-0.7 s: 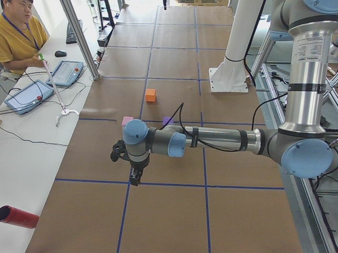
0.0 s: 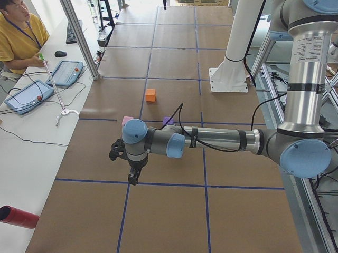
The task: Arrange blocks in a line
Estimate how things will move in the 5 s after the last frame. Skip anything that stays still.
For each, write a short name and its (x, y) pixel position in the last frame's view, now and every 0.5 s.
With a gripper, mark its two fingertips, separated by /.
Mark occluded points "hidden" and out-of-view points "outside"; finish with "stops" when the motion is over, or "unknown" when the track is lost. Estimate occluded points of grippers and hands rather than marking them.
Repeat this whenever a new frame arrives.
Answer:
orange block: (151, 95) (151, 95) (151, 95) (151, 95) (151, 95) (151, 95) (151, 95) (148, 101) (145, 111) (145, 117) (147, 121)
left gripper: (133, 184)/(135, 182) (131, 157)/(133, 155) (129, 130)/(130, 127) (130, 109)/(131, 106) (139, 102)/(140, 98) (147, 96)/(147, 93) (150, 99)/(151, 94) (150, 105)/(150, 100) (146, 115)/(146, 110) (142, 120)/(143, 115) (140, 124)/(140, 119)

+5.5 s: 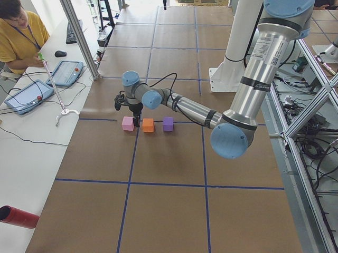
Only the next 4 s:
left gripper: (137, 127)/(138, 123) (136, 148)/(137, 145) (134, 170)/(137, 167) (134, 185)/(137, 183) stops

